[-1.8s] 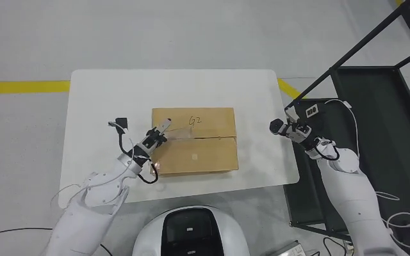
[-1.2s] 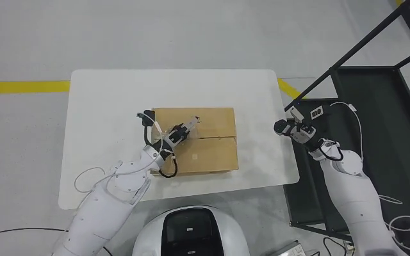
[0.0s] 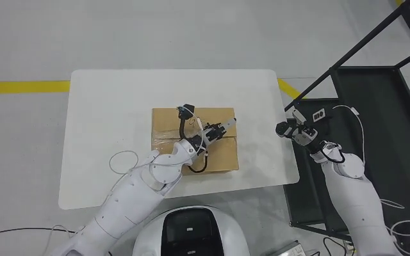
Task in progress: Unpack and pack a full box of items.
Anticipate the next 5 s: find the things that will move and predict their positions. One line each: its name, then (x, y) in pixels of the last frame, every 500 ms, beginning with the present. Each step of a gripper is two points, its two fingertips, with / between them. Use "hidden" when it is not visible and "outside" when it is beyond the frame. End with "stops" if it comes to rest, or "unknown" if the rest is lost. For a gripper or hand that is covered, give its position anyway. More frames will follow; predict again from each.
clear tape strip: (187, 134) (189, 135) (191, 136) (191, 137) (184, 137) (178, 138) (183, 139) (190, 139) (192, 138) stops
robot's left gripper: (216, 126)/(236, 120) (222, 131)/(242, 130) (222, 130)/(238, 136) (217, 127)/(235, 132) (201, 126)/(211, 125) (198, 136)/(199, 148) (212, 140)/(220, 145) (220, 135)/(233, 134) (222, 139)/(238, 134) (220, 137)/(237, 128) (221, 138)/(237, 128)
robot's right gripper: (296, 110)/(276, 124) (292, 110)/(273, 124) (284, 109)/(268, 123) (284, 109)/(268, 124) (279, 108)/(264, 123) (276, 108)/(262, 122) (276, 109)/(263, 124) (297, 107)/(281, 121) (305, 108)/(287, 121) stops

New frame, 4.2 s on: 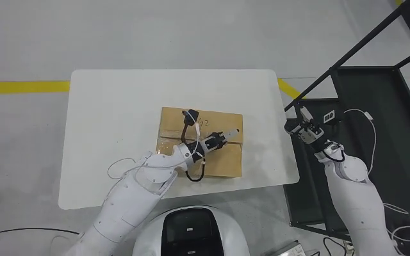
brown cardboard box: (200, 143) (200, 143) (203, 143) (203, 144) (206, 146) (212, 148) stops
clear tape strip: (193, 138) (193, 137) (195, 138) (196, 139) (202, 140) (209, 141) stops
robot's left gripper: (222, 137)/(238, 131) (219, 137)/(237, 127) (223, 138)/(238, 129) (225, 134)/(237, 129) (236, 140)/(252, 135) (241, 135)/(257, 130) stops
robot's right gripper: (304, 107)/(286, 121) (302, 107)/(285, 121) (302, 106)/(285, 121) (300, 106)/(283, 120) (298, 106)/(282, 121) (299, 106)/(282, 121) (298, 108)/(279, 124) (290, 120)/(273, 138) (282, 129)/(265, 150) (279, 130)/(265, 148) (259, 147)/(259, 147)

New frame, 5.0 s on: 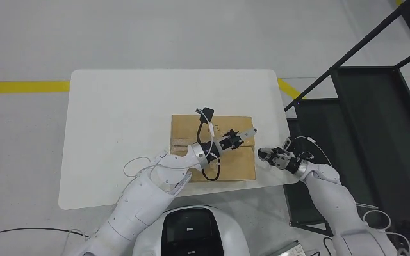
brown cardboard box: (212, 148) (207, 147) (200, 145) stops
clear tape strip: (209, 141) (206, 141) (202, 140) (205, 140) (203, 140) stops
robot's left gripper: (240, 135)/(255, 130) (240, 135)/(255, 130) (241, 134)/(257, 126) (252, 132)/(261, 133) (206, 126)/(208, 134) (159, 129)/(151, 134) (133, 127)/(125, 122) (129, 131)/(129, 121) (120, 131)/(120, 122) (110, 130)/(102, 120) (114, 132)/(106, 121)
robot's right gripper: (259, 147)/(259, 147) (244, 150)/(244, 150) (237, 149)/(237, 149) (239, 147)/(239, 147) (253, 141)/(253, 141) (270, 133)/(269, 134) (269, 136)/(268, 136) (276, 131)/(262, 143) (269, 131)/(246, 147) (214, 145)/(206, 156) (214, 144)/(206, 155)

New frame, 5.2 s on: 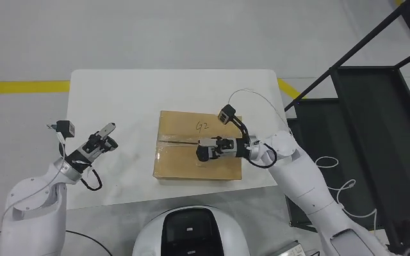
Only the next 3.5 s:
robot's left gripper: (116, 137)/(113, 124) (110, 131)/(100, 120) (102, 132)/(90, 122) (103, 133)/(91, 124) (110, 132)/(101, 123) (124, 134)/(121, 125) (128, 133)/(123, 122) (128, 133)/(123, 122)
robot's right gripper: (201, 141)/(196, 152) (148, 133)/(162, 146) (149, 127)/(162, 141) (177, 126)/(184, 142) (212, 122)/(211, 141) (248, 120)/(239, 141) (278, 122)/(259, 135) (278, 122)/(259, 135)

